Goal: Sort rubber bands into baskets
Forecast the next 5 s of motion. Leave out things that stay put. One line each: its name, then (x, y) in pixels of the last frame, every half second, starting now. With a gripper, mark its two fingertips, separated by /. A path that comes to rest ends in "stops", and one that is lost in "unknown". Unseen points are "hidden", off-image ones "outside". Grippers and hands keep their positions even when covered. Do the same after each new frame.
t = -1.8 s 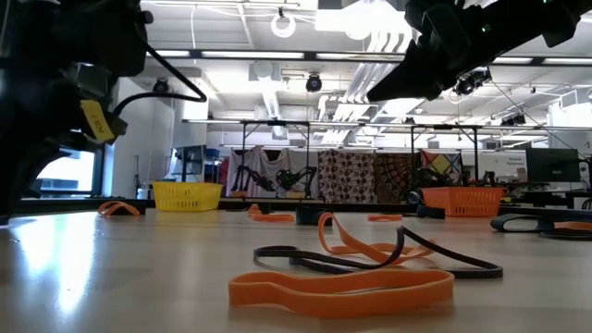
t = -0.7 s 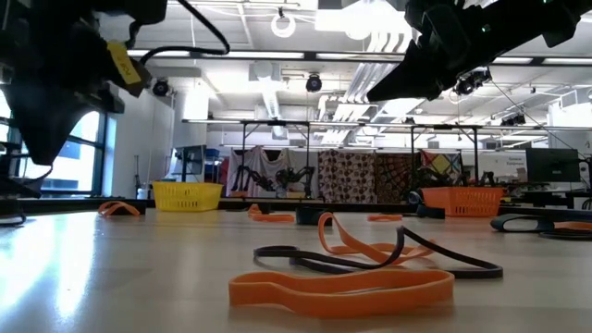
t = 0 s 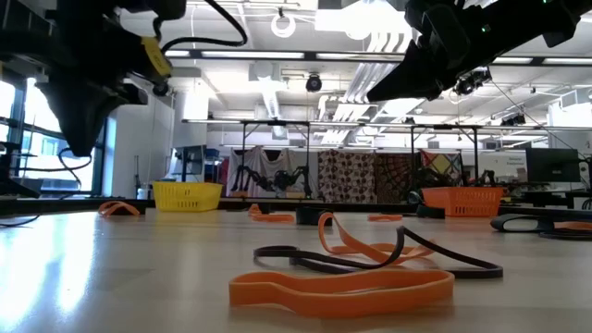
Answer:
thin black rubber band: (44, 186) (98, 173) (154, 158) (187, 150) (196, 152) (198, 160) (201, 157) (202, 156) (206, 159) (217, 150) (213, 152)
robot's left gripper: (86, 155)/(86, 155) (112, 156)/(112, 156) (170, 114)/(170, 114) (197, 115)/(197, 115) (203, 120)/(203, 120) (197, 132)/(197, 132) (200, 126)/(200, 126) (203, 121)/(203, 121) (214, 127)/(214, 127) (220, 123)/(220, 123) (206, 116)/(206, 116)
robot's right gripper: (369, 97)/(369, 97) (369, 97)/(369, 97) (372, 103)/(372, 103) (372, 102)/(372, 102) (368, 102)/(368, 102) (361, 121)/(361, 121) (359, 117)/(359, 117) (359, 117)/(359, 117) (359, 118)/(359, 118) stops

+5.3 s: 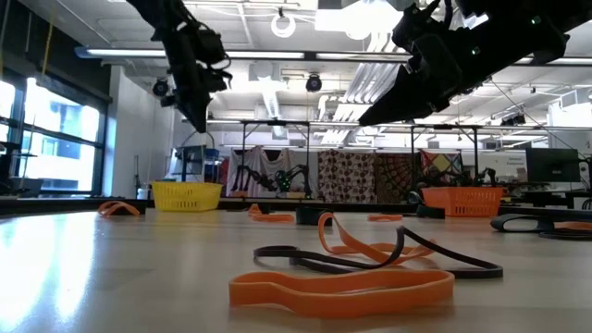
thin black rubber band: (196, 162) (191, 174) (186, 178) (188, 185) (190, 192) hidden hidden hidden hidden hidden hidden
robot's left gripper: (202, 133)/(202, 133) (194, 148)/(194, 148) (189, 149)/(189, 149) (192, 168)/(192, 168) (194, 186)/(194, 186) (197, 188)/(198, 188) (196, 196)/(197, 196) (203, 169)/(206, 170) (238, 139)/(242, 139) (265, 161)/(269, 162) (251, 187)/(255, 188)

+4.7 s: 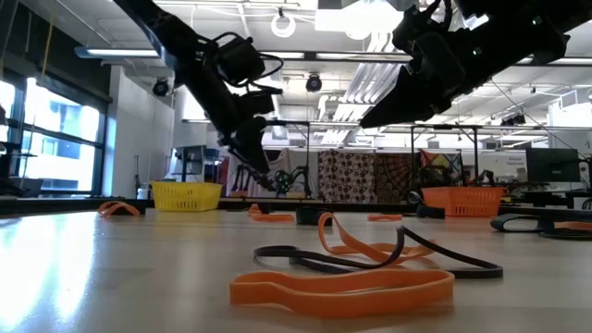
small orange rubber band: (255, 211) (255, 211) (255, 211) (252, 207) (247, 203) (242, 198) (223, 193) (214, 187) (233, 164) (269, 125) (281, 110)
yellow plastic basket: (187, 196) (187, 196) (187, 196) (185, 196) (183, 196) (181, 196) (179, 196) (174, 196) stops
robot's left gripper: (263, 171)/(267, 172) (241, 195)/(245, 197) (244, 198)/(250, 198) (251, 208)/(257, 210) (254, 207)/(255, 207) (239, 189)/(239, 189) (223, 185)/(223, 185) (215, 183)/(215, 183) (238, 151)/(238, 151) (278, 111)/(278, 111) (284, 101)/(284, 101)
robot's right gripper: (363, 124)/(363, 124) (362, 123)/(362, 123) (362, 123)/(362, 123) (362, 123)/(362, 123) (362, 123)/(362, 123) (362, 124)/(362, 124) (362, 123)/(362, 124) (362, 124)/(362, 124) (364, 126)/(364, 126) (348, 106)/(349, 108) (309, 107)/(321, 111)

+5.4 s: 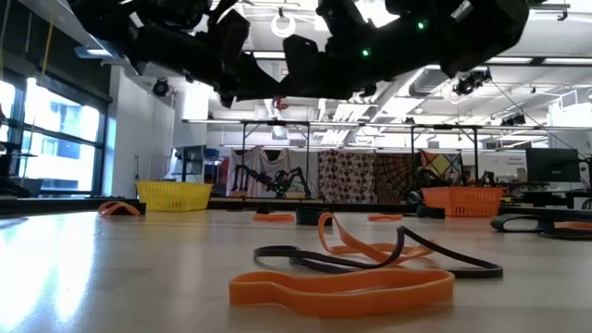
small orange rubber band: (279, 101) (283, 101) (292, 104) (315, 96) (352, 76) (462, 64) hidden hidden hidden hidden hidden
robot's left gripper: (287, 93)/(287, 93) (288, 92)/(288, 92) (289, 89)/(289, 89) (287, 93)/(289, 90) (290, 86)/(292, 81) stops
robot's right gripper: (278, 89)/(295, 91) (282, 88)/(297, 89) (293, 101)/(294, 101) (314, 95)/(314, 95) (353, 81)/(353, 81) (462, 58)/(462, 58) outside outside outside outside outside

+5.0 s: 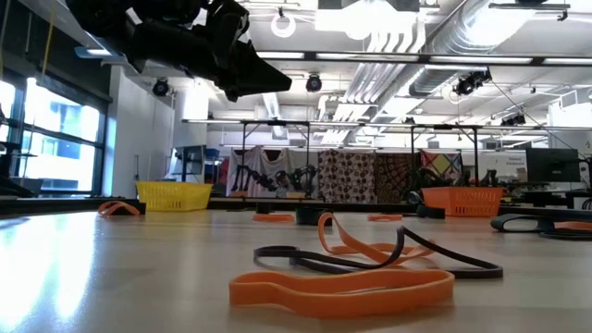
robot's left gripper: (291, 86)/(291, 84) (290, 86)/(291, 84) (289, 89)/(290, 87) (290, 86)/(291, 84) (290, 87)/(291, 85) (289, 91)/(289, 90) (289, 91)/(289, 89) (285, 99)/(286, 97) (284, 103)/(284, 102) stops
robot's right gripper: outside outside outside outside outside outside (484, 63)/(484, 63) (453, 87)/(453, 87) (462, 188)/(462, 188) (450, 202)/(450, 202) (403, 192)/(403, 192)

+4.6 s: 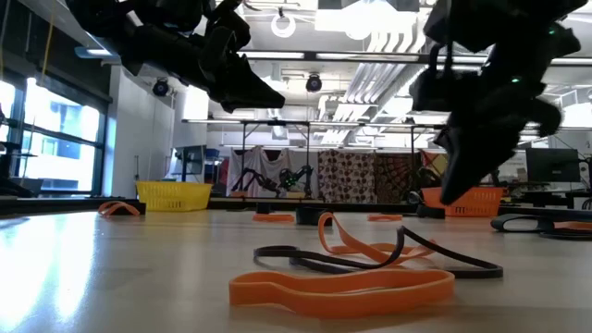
wide black rubber band: (522, 223) (522, 223) (522, 223) (522, 223) (522, 223) (520, 219) (506, 209) (450, 189) (420, 183) (435, 183) hidden
robot's left gripper: (284, 104)/(284, 102) (284, 104)/(284, 102) (284, 102)/(284, 100) (282, 105)/(282, 104) (282, 106)/(282, 104) (282, 106)/(282, 105) (267, 125)/(267, 125) (264, 123)/(264, 123) (263, 130)/(263, 130) stops
robot's right gripper: (441, 201)/(441, 201) (400, 191)/(400, 191) (395, 189)/(397, 189) (402, 197)/(411, 198) (491, 213)/(484, 212) (537, 229)/(527, 223) (516, 217)/(515, 216) (440, 193)/(440, 193) (412, 182)/(412, 182) (438, 184)/(438, 184) (454, 191)/(454, 191)

